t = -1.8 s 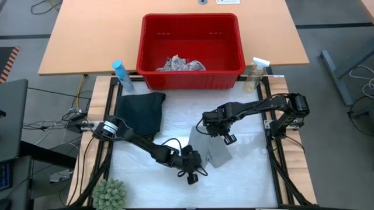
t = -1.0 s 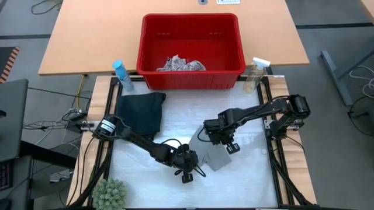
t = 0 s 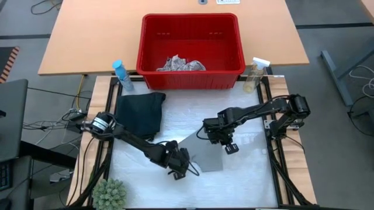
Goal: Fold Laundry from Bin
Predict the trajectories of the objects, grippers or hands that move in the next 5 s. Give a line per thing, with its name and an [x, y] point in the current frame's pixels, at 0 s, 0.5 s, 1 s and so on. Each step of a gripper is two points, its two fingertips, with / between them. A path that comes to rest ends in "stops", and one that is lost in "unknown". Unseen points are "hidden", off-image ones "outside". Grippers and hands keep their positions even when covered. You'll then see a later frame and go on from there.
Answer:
light grey cloth: [200, 151] [200, 152] [199, 152] [199, 152] [199, 152] [199, 152] [199, 152] [198, 152] [195, 151] [192, 149] [190, 148]
robot's left gripper: [184, 160]/[184, 160] [197, 159]/[197, 159] [206, 168]/[205, 172] [207, 166]/[205, 174] [208, 166]/[206, 173] [209, 167]/[207, 174] [207, 167]/[206, 173] [206, 169]/[206, 169] [204, 163]/[204, 163] [196, 157]/[196, 157] [189, 156]/[189, 156]
robot's right gripper: [223, 145]/[222, 144] [220, 145]/[220, 144] [220, 143]/[219, 143] [219, 143]/[219, 143] [218, 143]/[218, 143] [218, 143]/[218, 143] [218, 143]/[217, 143] [218, 143]/[217, 143] [217, 143]/[216, 143] [214, 143]/[214, 143] [213, 143]/[213, 143]

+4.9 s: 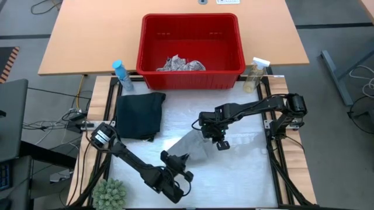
light grey cloth: [191, 148] [186, 148] [181, 148] [177, 149] [177, 149] [178, 149] [178, 149] [178, 149] [184, 142] [185, 138] [183, 134]
robot's left gripper: [189, 155]/[189, 155] [188, 156]/[188, 156] [189, 158]/[189, 158] [189, 158]/[189, 158] [189, 160]/[189, 160] [189, 161]/[189, 161] [189, 160]/[189, 160] [189, 161]/[189, 161] [188, 159]/[188, 159] [186, 153]/[186, 153] [183, 141]/[183, 141]
robot's right gripper: [213, 143]/[213, 143] [207, 144]/[207, 143] [202, 144]/[201, 144] [195, 142]/[194, 141] [193, 140]/[190, 136] [185, 135]/[184, 135] [182, 134]/[182, 134] [181, 135]/[181, 135] [190, 126]/[190, 126] [194, 122]/[194, 122] [196, 122]/[196, 122]

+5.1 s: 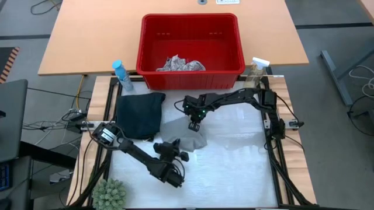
robot's left gripper: [180, 140]/[180, 140] [180, 136]/[180, 136] [171, 127]/[171, 127] [169, 131]/[169, 131] [168, 132]/[168, 132] [170, 130]/[171, 130] [168, 133]/[174, 135] [172, 119]/[178, 123] [176, 118]/[178, 125] [176, 125]/[177, 131] [176, 128]/[177, 132]
robot's right gripper: [197, 122]/[197, 122] [198, 123]/[198, 123] [198, 123]/[198, 123] [198, 124]/[198, 124] [197, 118]/[198, 117] [197, 120]/[198, 116] [195, 137]/[194, 130] [195, 139]/[194, 133] [195, 138]/[193, 133] [193, 136]/[192, 130] [187, 130]/[187, 125]

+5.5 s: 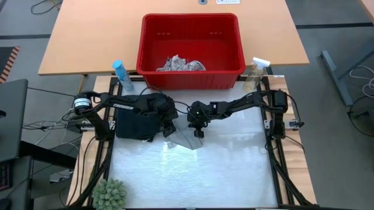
light grey cloth: [184, 131] [185, 130] [185, 127] [182, 131] [182, 132] [182, 133] [182, 133] [183, 132] [183, 126] [184, 124] [188, 122]
robot's left gripper: [176, 130]/[176, 131] [178, 127]/[178, 127] [171, 115]/[171, 115] [177, 104]/[177, 104] [180, 115]/[180, 115] [179, 119]/[178, 125] [177, 123]/[176, 129] [177, 124]/[177, 125] [179, 107]/[179, 107] stops
robot's right gripper: [188, 127]/[188, 127] [190, 127]/[190, 127] [193, 128]/[193, 128] [196, 135]/[196, 135] [196, 136]/[196, 135] [195, 136]/[195, 136] [195, 136]/[195, 135] [195, 136]/[195, 135] [195, 136]/[195, 136] [196, 135]/[196, 135] [205, 126]/[206, 123]

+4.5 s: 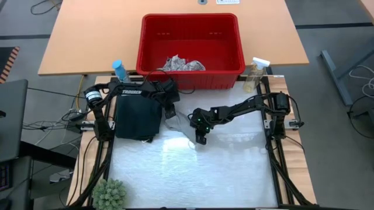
light grey cloth: [183, 124] [187, 122] [189, 122] [189, 122] [189, 122] [189, 122] [189, 122] [190, 122] [192, 121] [196, 117] [197, 117]
robot's left gripper: [175, 109]/[175, 109] [176, 108]/[176, 108] [185, 104]/[185, 105] [176, 103]/[178, 108] [184, 116]/[184, 120] [182, 120]/[183, 123] [179, 124]/[180, 128] [177, 126]/[178, 129] [178, 126]/[179, 129] [184, 123]/[185, 127] [187, 113]/[188, 115]
robot's right gripper: [196, 135]/[196, 135] [204, 126]/[205, 124] [208, 120]/[209, 116] [204, 124]/[206, 118] [204, 122]/[206, 115] [201, 125]/[203, 119] [202, 123]/[202, 123] [205, 122]/[206, 122] [208, 118]/[209, 117] [208, 109]/[210, 105] [205, 114]/[206, 108]

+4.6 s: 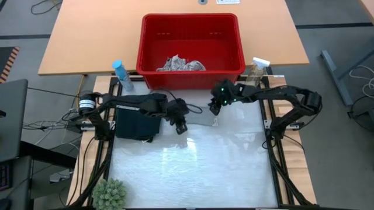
light grey cloth: [197, 116] [197, 118] [197, 119] [197, 121] [199, 126] [204, 128] [203, 128] [201, 129] stops
robot's left gripper: [185, 119]/[187, 122] [187, 112]/[188, 114] [189, 114]/[190, 116] [182, 114]/[184, 117] [189, 127]/[190, 129] [202, 125]/[203, 128] [200, 118]/[202, 120] [187, 111]/[188, 114] [186, 116]/[187, 118] [187, 119]/[188, 121] [187, 122]/[187, 123]
robot's right gripper: [207, 106]/[210, 102] [204, 117]/[205, 111] [201, 121]/[202, 115] [205, 124]/[206, 118] [205, 128]/[205, 121] [213, 128]/[213, 121] [218, 136]/[218, 129] [212, 131]/[213, 125] stops

